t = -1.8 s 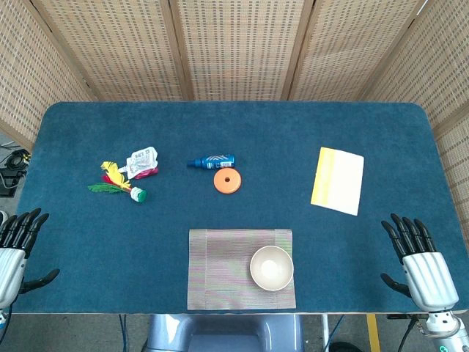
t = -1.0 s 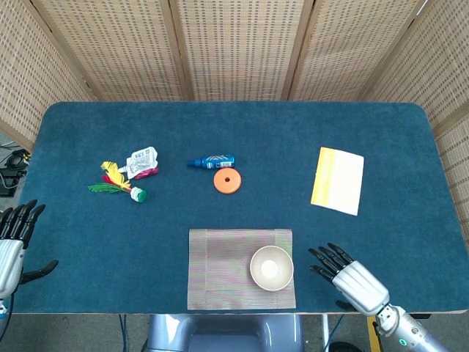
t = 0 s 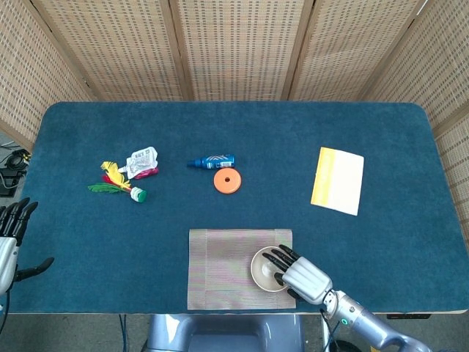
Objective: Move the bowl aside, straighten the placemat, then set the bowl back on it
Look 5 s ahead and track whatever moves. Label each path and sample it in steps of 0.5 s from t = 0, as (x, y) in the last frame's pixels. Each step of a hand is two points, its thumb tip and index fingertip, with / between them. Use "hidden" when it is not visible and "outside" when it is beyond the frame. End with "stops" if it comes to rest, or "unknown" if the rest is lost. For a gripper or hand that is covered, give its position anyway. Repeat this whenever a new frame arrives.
beige bowl: (273, 269) (264, 260) (301, 188) (326, 176) (314, 183) (314, 178) stops
left robot hand: (54, 258)/(37, 202) (51, 257)/(34, 201) (54, 255)/(37, 199) (56, 250)/(42, 195) (70, 251)/(62, 196) (127, 275)/(141, 243) (163, 298)/(180, 280) (176, 307)/(196, 297) (182, 308)/(200, 299) (185, 309)/(202, 300) (188, 307)/(204, 300)
right robot hand: (288, 291)/(278, 279) (281, 269)/(277, 264) (316, 202)/(313, 194) (336, 186)/(334, 180) (358, 210)/(356, 167) (372, 240)/(373, 188) (379, 243)/(384, 193) stops

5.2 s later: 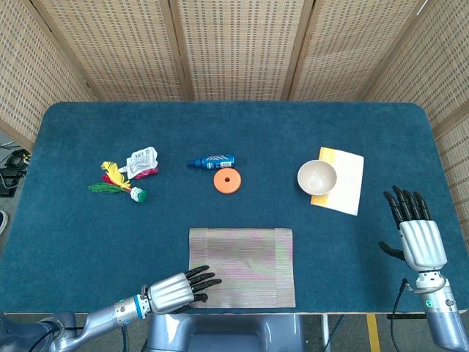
grey-brown woven placemat: (242, 268) (242, 268) (243, 265) (245, 264) (240, 236) (213, 221) (202, 216) stops
left robot hand: (190, 307)/(205, 300) (196, 302)/(205, 298) (200, 297)/(203, 296) (212, 257)/(215, 255) (183, 186)/(187, 180) (143, 176)/(147, 164) (113, 182)/(110, 136) (81, 215)/(66, 159) (80, 237)/(68, 181) (82, 236)/(71, 180) (83, 236)/(73, 180)
right robot hand: (379, 243)/(384, 192) (379, 243)/(384, 192) (379, 243)/(385, 192) (379, 243)/(383, 192) (377, 243)/(381, 193) (375, 245)/(378, 194) (362, 251)/(357, 202) (317, 258)/(291, 223) (282, 260)/(251, 232) (274, 255)/(245, 232) (267, 251)/(238, 229)

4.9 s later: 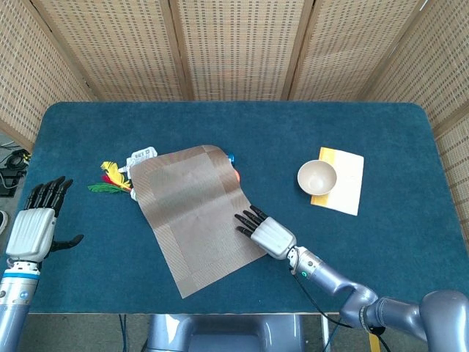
grey-brown woven placemat: (199, 216) (199, 216) (197, 217) (203, 224) (233, 233) (248, 229) (254, 225) stops
left robot hand: (83, 235)/(73, 180) (84, 236)/(74, 180) (86, 237)/(77, 181) (88, 238)/(79, 182) (91, 239)/(83, 184) (90, 238)/(83, 183) (91, 238)/(84, 183) (106, 236)/(106, 183) (140, 233)/(151, 200) (164, 238)/(178, 215) (174, 239)/(188, 219)
right robot hand: (267, 252)/(237, 228) (266, 248)/(245, 233) (262, 247)/(252, 237) (266, 258)/(258, 252) (298, 256)/(272, 241) (306, 227)/(277, 208) (333, 203)/(305, 179) (363, 216)/(346, 174) (363, 238)/(362, 188) (364, 241)/(366, 191) (365, 241)/(367, 190)

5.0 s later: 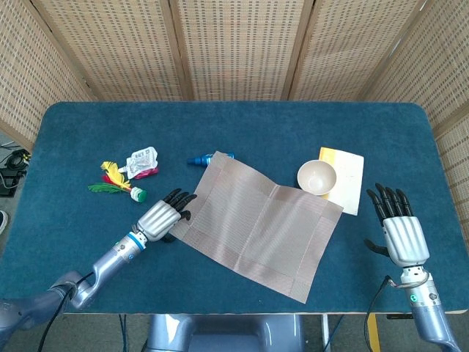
grey-brown woven placemat: (256, 225) (256, 225) (260, 226) (262, 229) (263, 229) (261, 231) (245, 245) (239, 253) (236, 256) stops
left robot hand: (174, 239)/(188, 219) (176, 238)/(190, 218) (181, 234)/(193, 217) (185, 225)/(193, 218) (186, 226)/(188, 225) (182, 238)/(185, 236) (168, 273)/(171, 272) (168, 295)/(171, 294) (166, 299)/(169, 299) (152, 285)/(180, 239) (121, 234)/(124, 181)
right robot hand: (365, 241)/(367, 190) (365, 241)/(366, 190) (364, 241)/(366, 191) (363, 242)/(366, 191) (362, 242)/(365, 191) (363, 242)/(365, 191) (361, 243)/(363, 192) (361, 243)/(363, 192) (361, 243)/(363, 193) (361, 244)/(363, 193) (357, 238)/(357, 189)

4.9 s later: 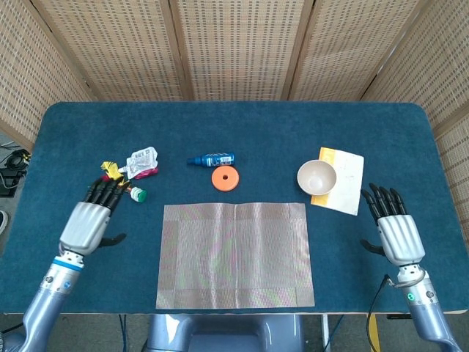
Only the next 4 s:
beige bowl: (317, 177) (317, 177) (317, 177) (320, 174) (289, 195) (249, 225) (226, 245) (231, 247) (232, 248)
left robot hand: (125, 235)/(130, 183) (104, 226)/(99, 171) (100, 224)/(93, 168) (101, 224)/(95, 168) (103, 225)/(97, 169) (103, 225)/(98, 169) (103, 225)/(97, 169) (103, 225)/(98, 169) (91, 240)/(83, 185)
right robot hand: (361, 241)/(361, 190) (345, 226)/(338, 184) (333, 214)/(325, 183) (326, 197)/(324, 187) (299, 216)/(296, 209) (265, 242)/(257, 233) (245, 258)/(229, 245) (258, 261)/(226, 236) (324, 238)/(303, 196)

